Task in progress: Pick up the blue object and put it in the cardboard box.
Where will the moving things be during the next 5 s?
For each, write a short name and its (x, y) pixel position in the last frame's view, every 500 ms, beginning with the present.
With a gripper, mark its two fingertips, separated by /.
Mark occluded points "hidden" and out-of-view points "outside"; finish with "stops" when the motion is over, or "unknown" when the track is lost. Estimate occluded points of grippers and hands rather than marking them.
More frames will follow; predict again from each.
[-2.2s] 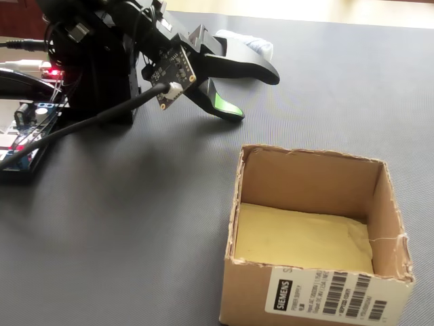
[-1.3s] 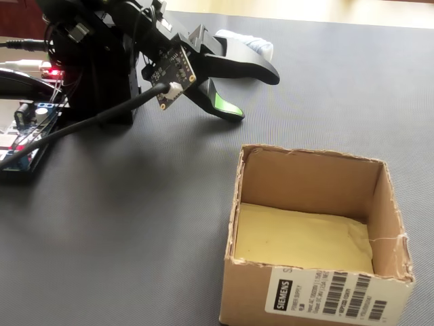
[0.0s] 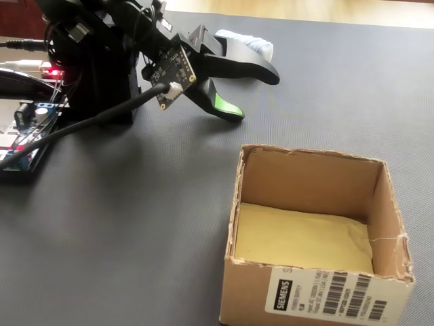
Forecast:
light blue thread spool: (243, 52) (243, 52) (243, 52) (243, 52) (243, 52) (243, 52) (243, 52) (244, 53) (245, 53) (256, 48) (279, 30)
black robot gripper: (242, 117)/(277, 81) (242, 117)/(277, 81) (242, 117)/(277, 81) (237, 100)/(269, 60) (226, 86)/(255, 44) (222, 70)/(252, 28) (228, 56)/(260, 20) (228, 60)/(258, 30) (227, 68)/(254, 43) (240, 63)/(264, 39) (265, 48)/(293, 21)

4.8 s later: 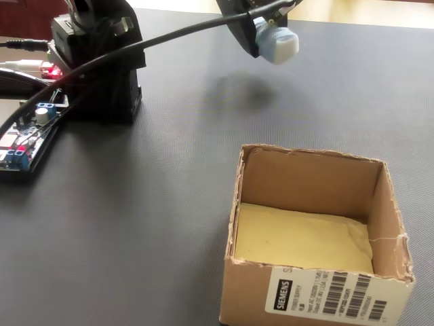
light blue thread spool: (272, 39) (290, 15) (302, 38) (320, 60) (304, 128) (311, 202) (317, 252) stops
black robot gripper: (256, 56)/(282, 31) (277, 35)/(309, 5) (288, 54)/(326, 27) (300, 75)/(347, 58) (297, 136)/(330, 135) (299, 152)/(336, 140) (302, 132)/(341, 110) (290, 98)/(331, 67) (274, 77)/(317, 39) (245, 111)/(285, 76) (239, 117)/(277, 83)

